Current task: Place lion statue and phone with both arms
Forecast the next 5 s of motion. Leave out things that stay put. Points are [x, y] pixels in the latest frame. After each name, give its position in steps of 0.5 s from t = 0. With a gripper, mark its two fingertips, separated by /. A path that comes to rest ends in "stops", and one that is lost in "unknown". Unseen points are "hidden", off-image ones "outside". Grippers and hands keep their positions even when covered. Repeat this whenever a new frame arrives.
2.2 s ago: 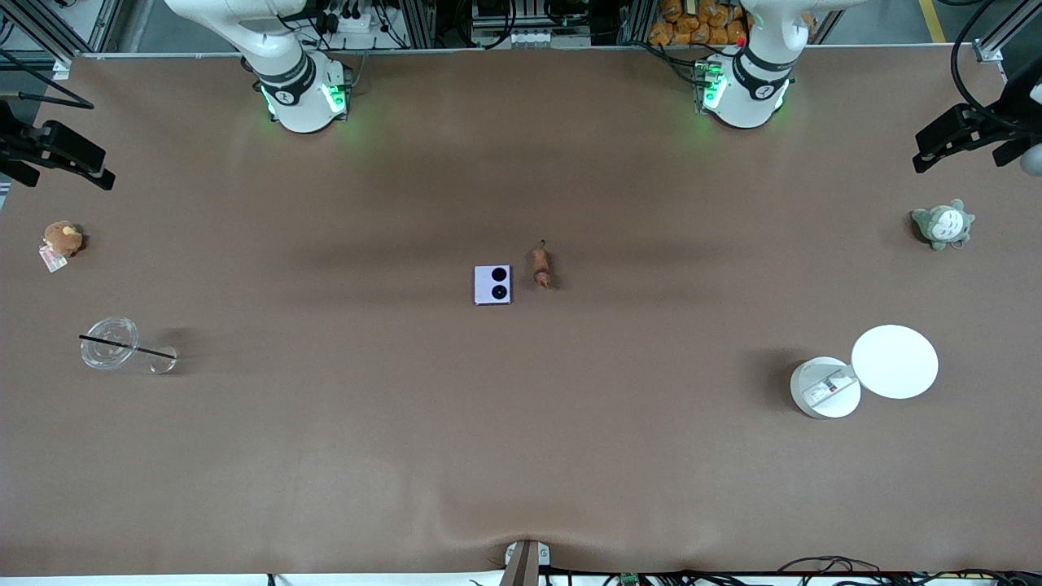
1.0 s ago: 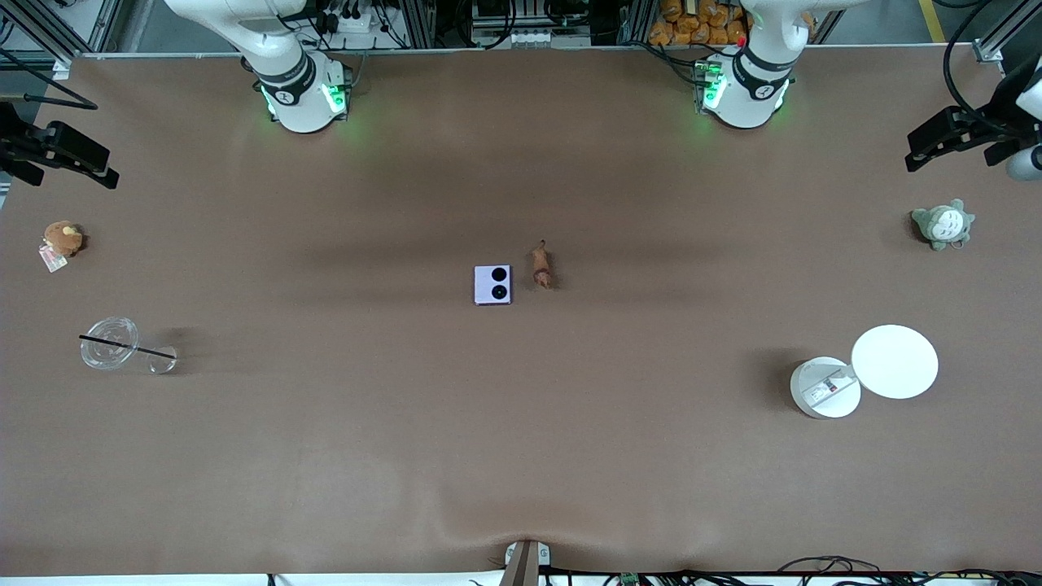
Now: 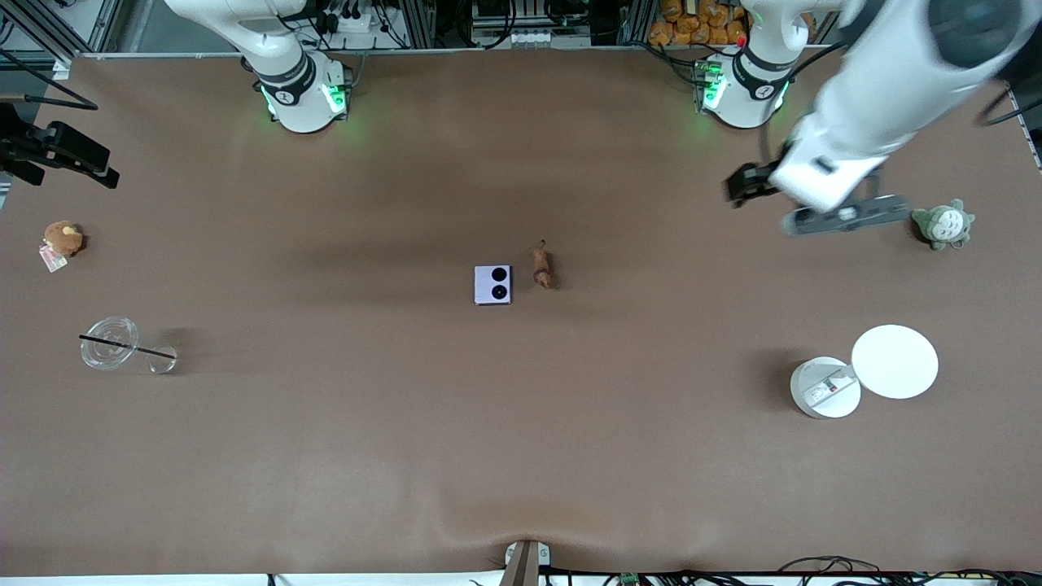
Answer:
robot's left gripper: [736, 204]/[798, 195] [600, 246]/[651, 233] [541, 266]/[585, 253] [524, 269]/[566, 259] [531, 277]/[563, 272] [542, 282]/[558, 279] [625, 319]/[644, 317] [729, 363]/[748, 365] [749, 379]/[767, 383] [755, 381]/[773, 385] [751, 381]/[797, 391]
robot's right gripper: [45, 179]/[114, 182] [45, 179]/[114, 182] [45, 178]/[114, 181] [45, 178]/[113, 181] [46, 178]/[115, 181] [51, 180]/[119, 183] [127, 196]/[193, 190] [252, 223]/[308, 206] [354, 258]/[407, 247] [432, 278]/[479, 269] [468, 285]/[510, 278]

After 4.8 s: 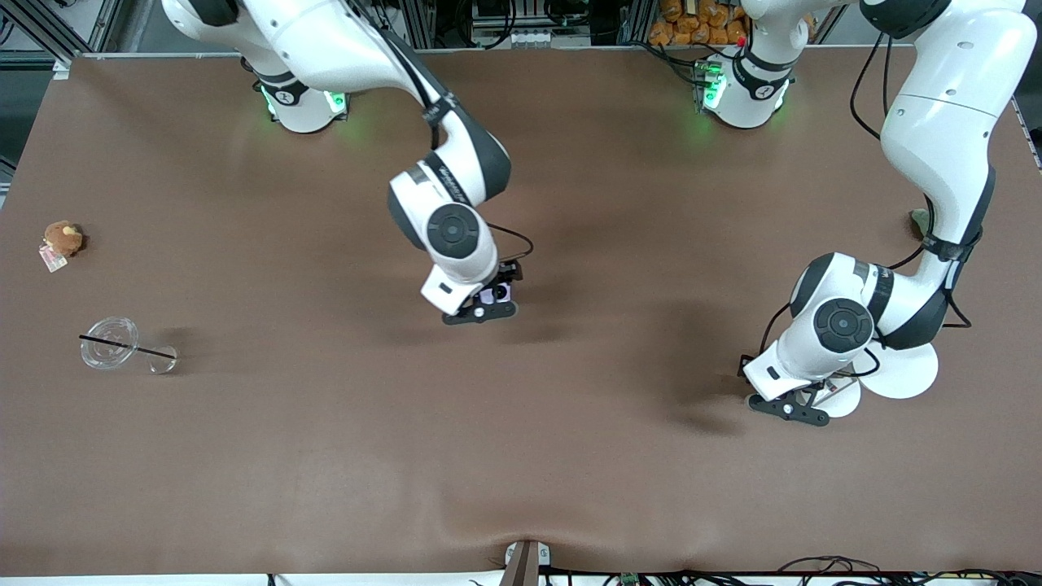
lavender flip phone: [492, 285] [492, 285] [492, 285] [492, 285] [492, 285] [492, 285] [473, 299] [366, 352] [255, 363] [226, 364] [226, 359]
robot's left gripper: [752, 381]/[785, 388] [751, 365]/[804, 374] [799, 300]/[864, 302] [856, 235]/[931, 229] [886, 211]/[962, 202] [904, 198]/[977, 187] [880, 157]/[948, 148] stops
robot's right gripper: [461, 287]/[505, 280] [465, 286]/[507, 280] [465, 290]/[505, 285] [467, 289]/[507, 284] [470, 287]/[510, 281] [476, 286]/[510, 281] [457, 295]/[493, 293] [357, 353]/[395, 356] [242, 361]/[280, 363] [203, 363]/[239, 363] [209, 357]/[244, 356]

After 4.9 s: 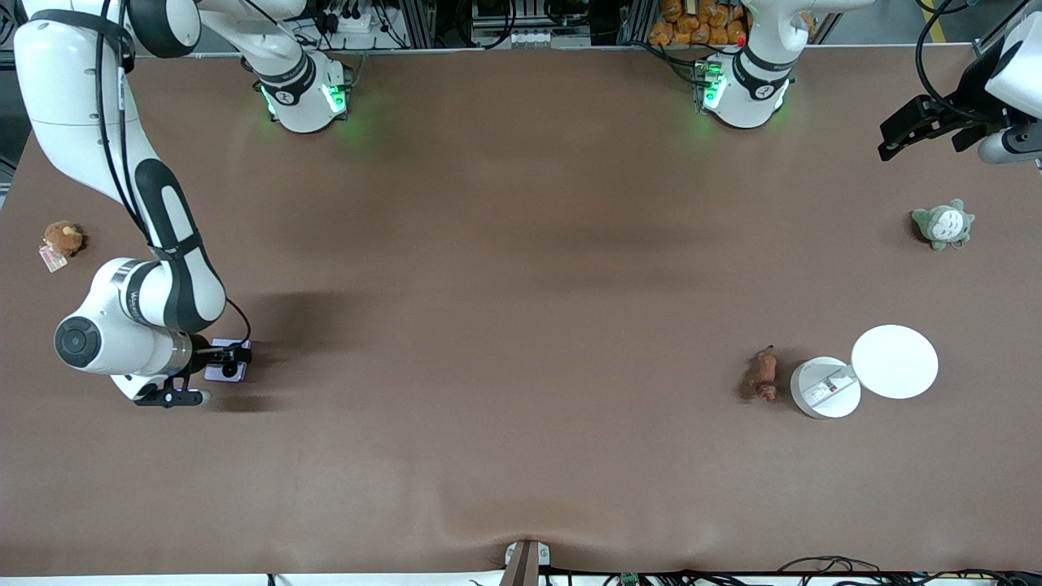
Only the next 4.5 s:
robot's right gripper: [210, 358]/[245, 358] [201, 356]/[240, 354] [190, 368]/[234, 363] [134, 350]/[185, 342] [93, 290]/[153, 285] [40, 211]/[104, 208] [40, 163]/[107, 160] [26, 183]/[97, 181] stops

